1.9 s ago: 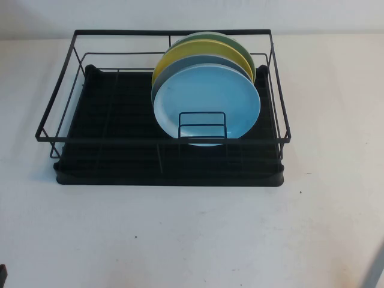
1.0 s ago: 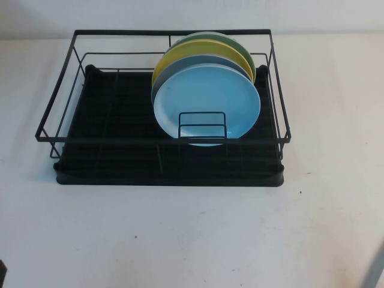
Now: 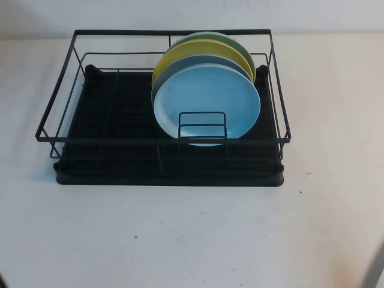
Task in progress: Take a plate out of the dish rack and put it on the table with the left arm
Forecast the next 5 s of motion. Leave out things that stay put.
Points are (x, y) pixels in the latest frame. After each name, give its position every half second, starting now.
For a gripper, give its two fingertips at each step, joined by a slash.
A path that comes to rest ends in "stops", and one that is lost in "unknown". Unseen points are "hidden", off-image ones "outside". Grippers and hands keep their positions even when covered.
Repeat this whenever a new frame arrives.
light blue plate: (207, 104) (207, 104) (207, 104) (207, 104) (207, 104) (205, 88) (199, 48) (172, 9) (128, 55) (123, 138) (143, 232)
left gripper: outside outside (168, 57)/(184, 41) (175, 70)/(192, 55) (183, 82)/(199, 69) (183, 75)/(196, 64) (170, 38)/(177, 30) outside (53, 78)/(50, 82) (70, 138)/(68, 142) (98, 238)/(96, 242)

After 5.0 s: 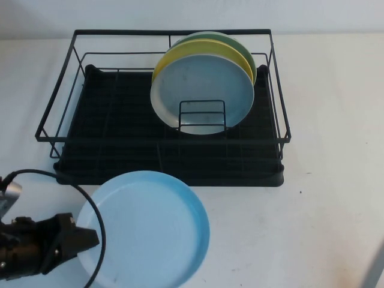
light blue plate: (143, 232) (152, 231) (156, 231) (159, 230) (161, 232) stops
left gripper: (98, 238)/(96, 242) (111, 241)/(109, 244) (118, 232)/(111, 239) (122, 220)/(111, 233) (94, 187)/(87, 197) (64, 158)/(62, 164) outside outside outside outside (13, 265)/(4, 265)

